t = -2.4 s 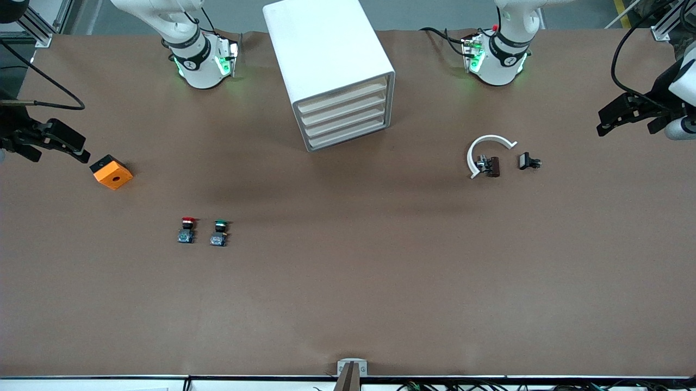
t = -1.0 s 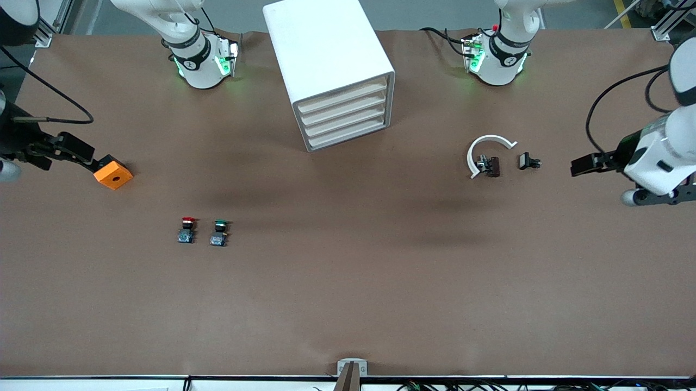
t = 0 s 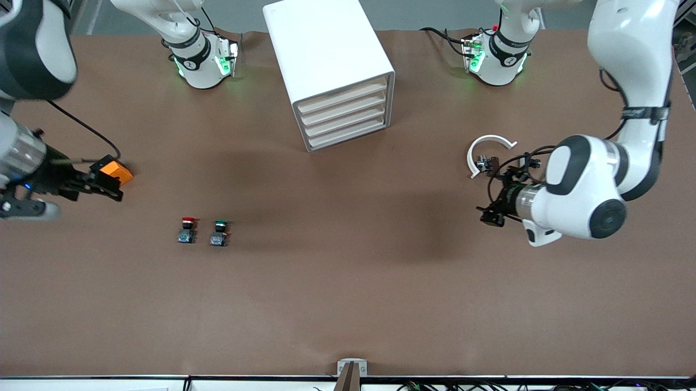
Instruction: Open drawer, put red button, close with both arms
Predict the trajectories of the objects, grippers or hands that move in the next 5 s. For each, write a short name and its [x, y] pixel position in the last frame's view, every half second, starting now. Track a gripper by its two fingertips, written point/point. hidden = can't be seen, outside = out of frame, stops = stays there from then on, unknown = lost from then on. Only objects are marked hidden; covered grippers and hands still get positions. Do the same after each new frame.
red push button: [187, 230] [187, 230] [187, 230] [187, 230] [187, 230] [187, 230] [187, 230] [188, 226] [194, 210] [223, 178] [302, 136]
white cabinet drawer: [333, 78] [333, 78] [333, 78] [333, 78] [333, 78] [333, 78] [338, 91] [346, 114] [350, 124] stops
robot's left gripper: [481, 207]/[496, 177] [433, 195]/[434, 166] [385, 172]/[385, 146] [357, 144]/[355, 121] [348, 124]/[346, 107] [347, 110]/[346, 99] [356, 123]/[355, 120] [368, 150]/[368, 146] [368, 163]/[367, 160] [371, 180]/[368, 167] [418, 228]/[412, 202]
robot's right gripper: [78, 197]/[119, 197] [130, 235]/[163, 235] [153, 250]/[183, 250] [163, 240]/[191, 240] [166, 237]/[194, 237] [170, 235]/[195, 235] [179, 235]/[191, 235] [180, 233]/[192, 233] [181, 220]/[194, 222] [214, 182]/[227, 188] [295, 134]/[306, 144]

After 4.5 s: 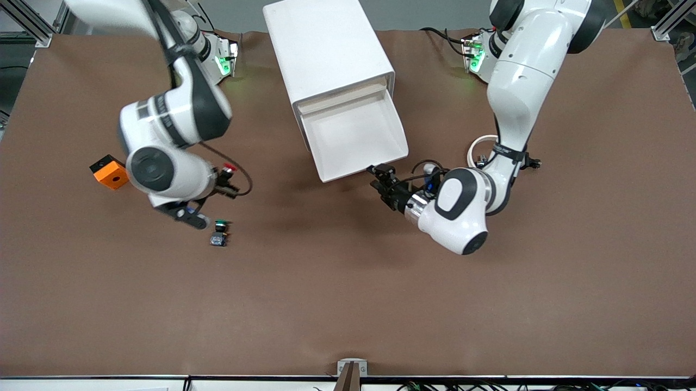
red push button: [225, 176] [303, 136] [343, 137] [347, 141] [351, 144] stops
robot's left gripper: [372, 181]/[368, 168] [421, 230]/[414, 203] [486, 251]/[481, 217] [516, 249]/[523, 213] [539, 240]/[553, 205] [535, 239]/[559, 213] [517, 239]/[548, 223] [507, 241]/[539, 230] [481, 242]/[513, 233] [452, 231]/[483, 226] [424, 212]/[453, 210]
robot's right gripper: [216, 180]/[229, 186] [297, 133]/[308, 143] [336, 133]/[344, 145] [340, 143]/[347, 154] [345, 141]/[353, 152] [345, 142]/[353, 155] [340, 136]/[357, 162] [297, 123]/[320, 150] [172, 135]/[207, 148] [88, 149]/[128, 152] [69, 144]/[113, 145]

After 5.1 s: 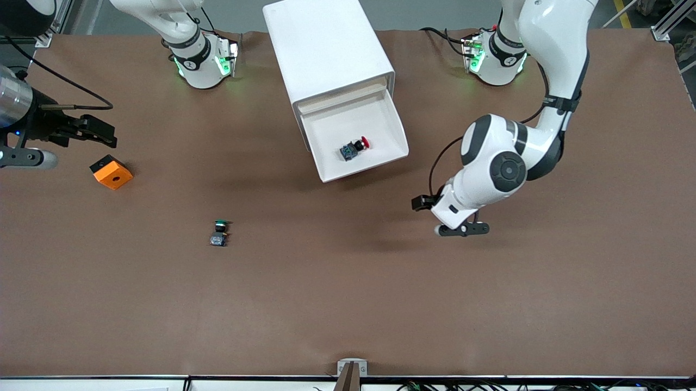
white cabinet drawer: [351, 128] [351, 127] [347, 116] [337, 91] [333, 78] stops
robot's left gripper: [417, 207]/[446, 206] [378, 184]/[407, 180] [360, 161]/[388, 155] [343, 132]/[371, 126] [337, 122]/[364, 114] [364, 167]/[392, 155] [451, 225]/[478, 205] [539, 223]/[571, 204] [572, 193]/[609, 176] [604, 155]/[648, 144] [623, 129]/[670, 121]

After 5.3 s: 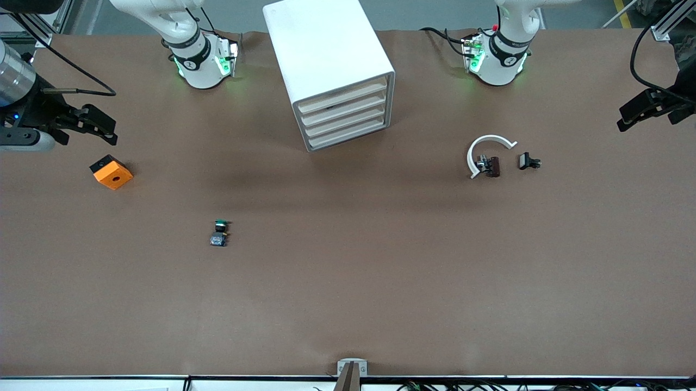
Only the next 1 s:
robot's left gripper: [620, 128]/[667, 121] [598, 130]/[644, 125] [593, 130]/[638, 126]

